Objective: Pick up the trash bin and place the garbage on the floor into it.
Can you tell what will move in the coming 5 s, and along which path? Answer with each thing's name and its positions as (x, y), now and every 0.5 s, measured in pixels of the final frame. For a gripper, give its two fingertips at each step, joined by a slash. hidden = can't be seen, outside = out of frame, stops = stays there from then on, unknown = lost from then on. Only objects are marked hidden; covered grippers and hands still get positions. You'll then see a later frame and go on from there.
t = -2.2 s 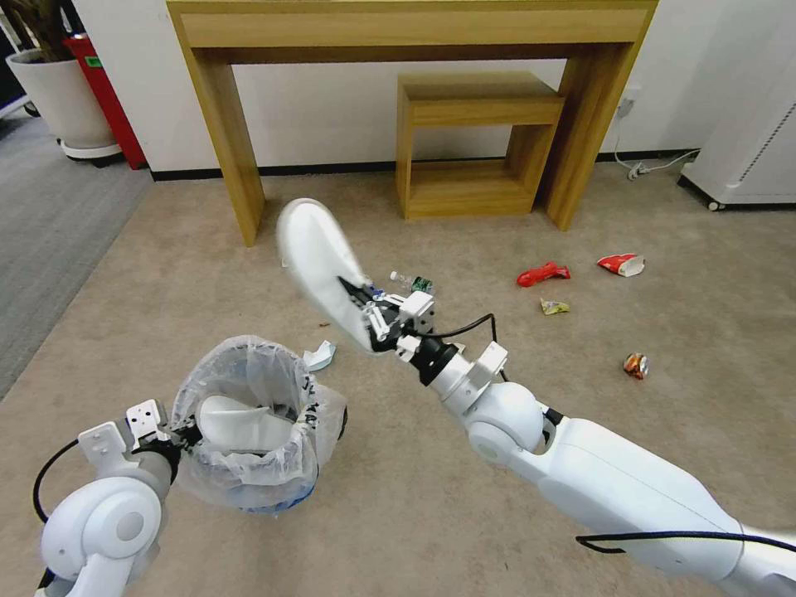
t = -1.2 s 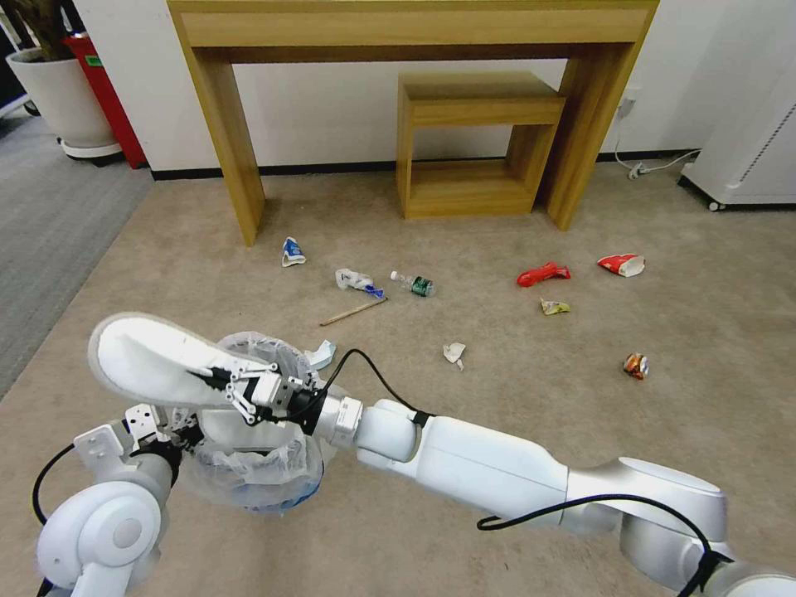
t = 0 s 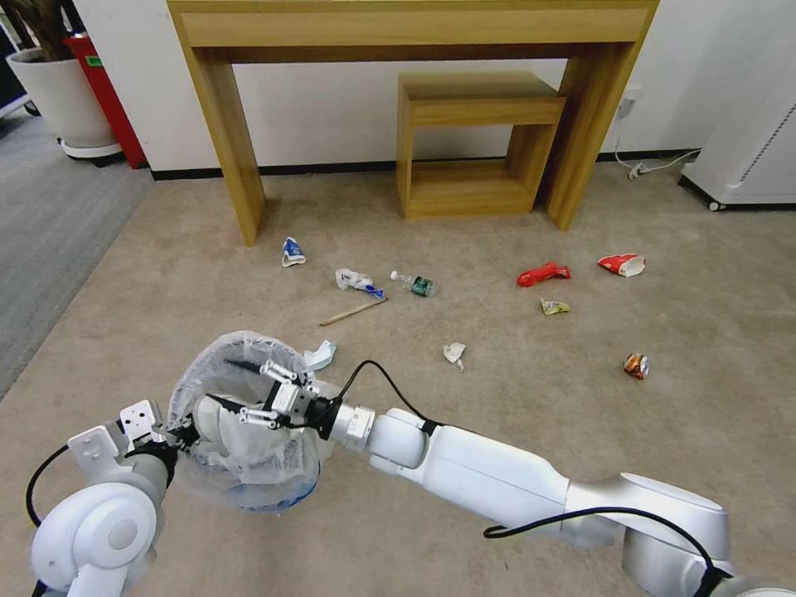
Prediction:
trash bin with white liner: (252, 420) (253, 421) (254, 419) (250, 418) (248, 416) (249, 416) (246, 421) (243, 421) (242, 418) (241, 421) (235, 425)
white slipper: (233, 422) (233, 422) (234, 419) (230, 416) (228, 414) (229, 414) (226, 418) (224, 419) (222, 417) (221, 420) (215, 424)
light blue face mask: (318, 357) (318, 357) (318, 357) (318, 357) (318, 357) (321, 357) (344, 357) (390, 357) (399, 357) stops
wooden stick: (353, 312) (353, 312) (353, 312) (353, 312) (353, 312) (356, 312) (376, 312) (418, 312) (427, 312) stops
crumpled white and blue wrapper: (358, 282) (358, 282) (358, 282) (358, 282) (358, 282) (361, 282) (380, 283) (420, 284) (429, 284) stops
robot's right gripper: (228, 362)/(210, 398) (272, 308)/(231, 361) (529, 207)/(474, 215) (656, 271)/(593, 260) (660, 306)/(598, 293) (660, 316)/(601, 303) (653, 312)/(598, 301) (649, 314)/(588, 304) (640, 310)/(579, 300) stops

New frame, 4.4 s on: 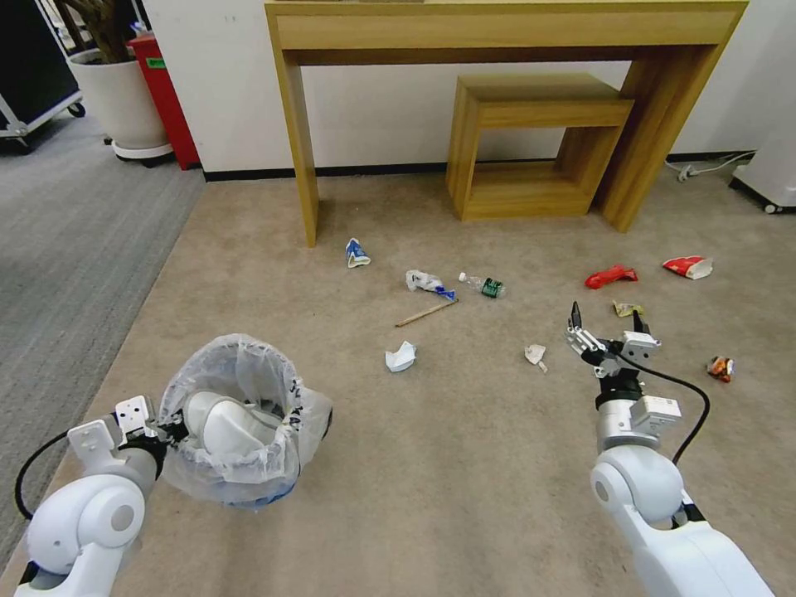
trash bin with white liner: (243, 420) (236, 424) (229, 428) (223, 432) stops
white slipper: (238, 429) (231, 433) (224, 437) (218, 442) stops
white slipper: (223, 419) (216, 423) (210, 427) (204, 430) stops
light blue face mask: (399, 357) (399, 357) (399, 357) (399, 357) (399, 361) (399, 373) (399, 389) (400, 409) (400, 427) (401, 443) (402, 456)
wooden stick: (427, 312) (427, 312) (427, 312) (427, 312) (426, 317) (426, 326) (427, 338) (429, 353) (430, 367) (431, 378) (432, 388)
crumpled white and blue wrapper: (429, 284) (429, 284) (429, 284) (429, 284) (428, 287) (428, 295) (429, 306) (432, 318) (433, 331) (435, 342) (435, 350)
robot's left gripper: (180, 413)/(180, 413) (181, 418)/(182, 418) (164, 421)/(165, 421) (159, 424)/(159, 424) stops

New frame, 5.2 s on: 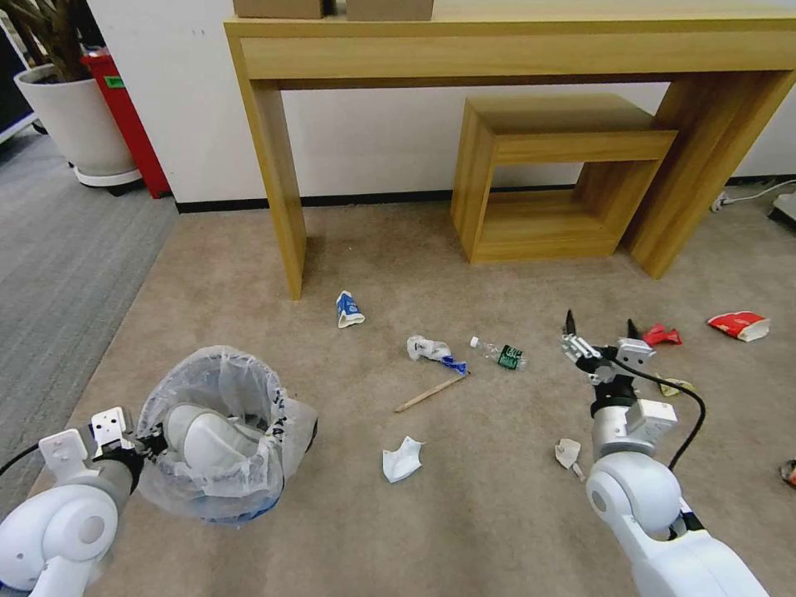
trash bin with white liner: (224, 433) (225, 437) (229, 440) (230, 443) (232, 442) (236, 440) (236, 440) (238, 437) (241, 431) stops
white slipper: (219, 444) (221, 446) (224, 450) (226, 451) (228, 451) (232, 450) (232, 449) (233, 446) (238, 442) stops
white slipper: (205, 433) (206, 435) (209, 440) (211, 442) (214, 442) (218, 441) (217, 440) (219, 437) (223, 432) stops
light blue face mask: (402, 460) (402, 460) (402, 460) (402, 460) (402, 460) (404, 458) (410, 429) (369, 356) (286, 325) (243, 370) hidden
robot's left gripper: (159, 427)/(160, 426) (161, 430)/(161, 430) (164, 435)/(164, 435) (165, 440)/(165, 439) (170, 439)/(170, 439) (173, 438)/(174, 438) (171, 439)/(172, 439) (176, 434)/(176, 434) (179, 426)/(180, 426) stops
robot's right gripper: (631, 323)/(571, 312) (539, 392)/(495, 372) (483, 443)/(442, 423) (438, 469)/(397, 458) (415, 469)/(383, 463) (411, 467)/(400, 465) (406, 455)/(406, 455) (393, 337)/(393, 337) (268, 339)/(268, 339) (235, 390)/(235, 391) (255, 396)/(249, 400)

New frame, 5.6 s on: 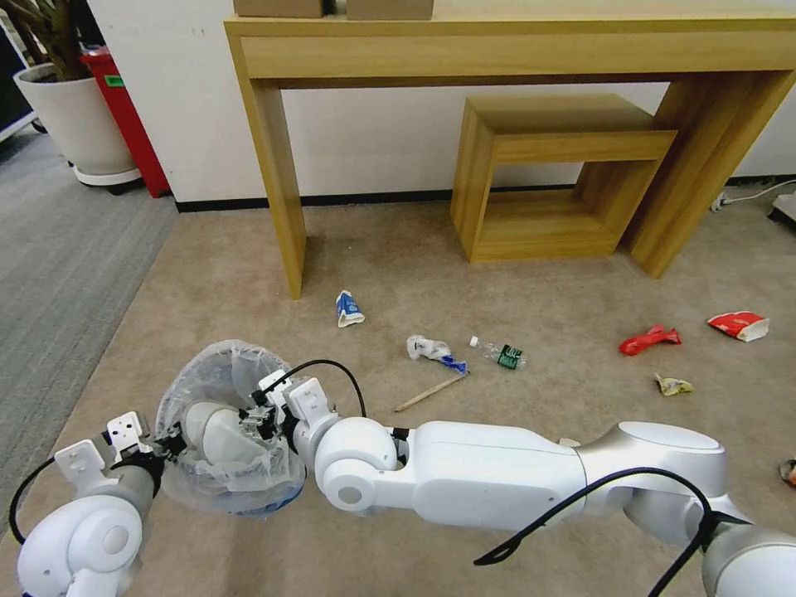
white slipper: (221, 429) (218, 427) (210, 425) (209, 422) (213, 419) (213, 418) (214, 417) (212, 418) stops
wooden stick: (432, 392) (432, 392) (432, 392) (432, 392) (432, 392) (432, 392) (432, 392) (434, 404) (437, 421) (438, 437) (440, 458)
crumpled white and blue wrapper: (435, 353) (435, 353) (435, 353) (435, 353) (435, 353) (435, 353) (435, 353) (437, 364) (439, 378) (440, 392) (443, 410)
robot's left gripper: (178, 426)/(178, 426) (173, 424)/(173, 424) (167, 420)/(168, 419) (166, 418)/(166, 418) (168, 415)/(169, 415) (166, 415)/(166, 415) (168, 413)/(169, 413) (166, 415)/(166, 415) stops
robot's right gripper: (279, 387)/(239, 411) (322, 281)/(266, 294) (530, 195)/(477, 188) (638, 227)/(576, 218) (670, 266)/(604, 253) (668, 279)/(602, 266) (675, 290)/(607, 276) (675, 286)/(606, 274) (669, 287)/(600, 274) (664, 288)/(596, 277) (657, 289)/(591, 277)

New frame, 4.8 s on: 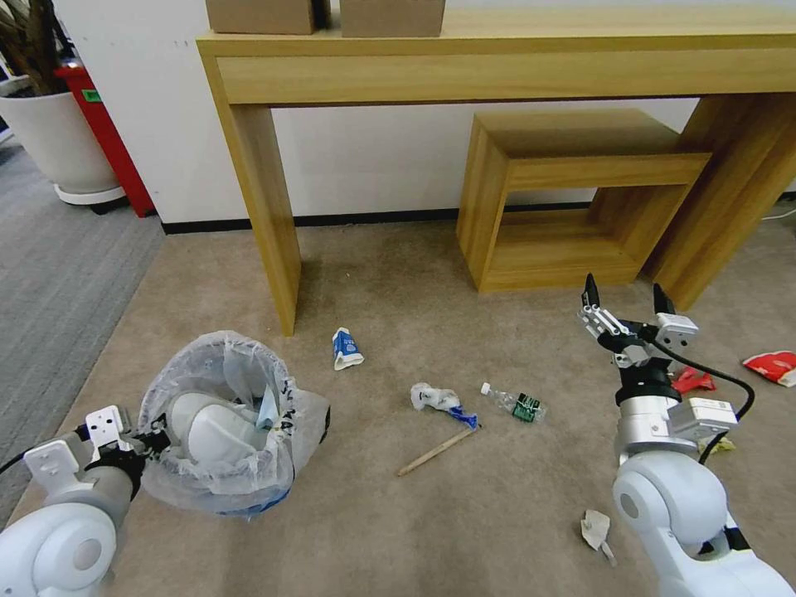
white slipper: (208, 420) (207, 421) (207, 422) (209, 424) (213, 427) (217, 431) stops
wooden stick: (439, 450) (441, 469) (443, 490) (444, 507) stops
crumpled white and blue wrapper: (442, 403) (444, 420) (446, 437) (448, 451) stops
robot's left gripper: (163, 417)/(163, 417) (162, 417)/(162, 417) (162, 419)/(163, 419) (162, 420)/(163, 420) (165, 422)/(166, 422) (175, 429)/(175, 429) stops
robot's right gripper: (659, 288)/(593, 277) (653, 288)/(587, 277) (651, 289)/(586, 278) (624, 311)/(562, 297) (568, 399)/(520, 374) (548, 491)/(503, 463) (505, 502)/(461, 478) (486, 508)/(444, 484) (484, 511)/(445, 486) (482, 508)/(447, 486) (475, 502)/(453, 489)

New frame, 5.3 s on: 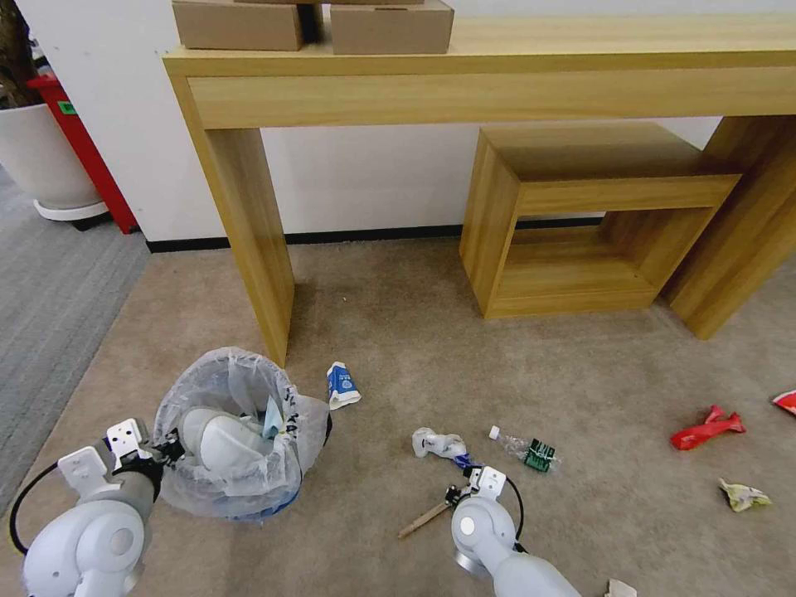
wooden stick: (444, 507) (445, 508) (455, 503) (467, 495) (468, 398) (395, 293) (280, 282) (216, 309) (224, 334) (240, 376) (257, 417)
crumpled white and blue wrapper: (448, 451) (448, 451) (446, 445) (445, 436) (444, 433) (444, 433) hidden hidden hidden hidden hidden
robot's right gripper: (470, 500)/(452, 490) (467, 496)/(458, 491) (467, 498)/(466, 497) (471, 489)/(471, 489) (483, 387)/(483, 387) (415, 260)/(415, 260) (268, 259)/(268, 259) (199, 304)/(199, 304) (208, 329)/(208, 330) (225, 332)/(210, 349) (243, 320)/(203, 367)

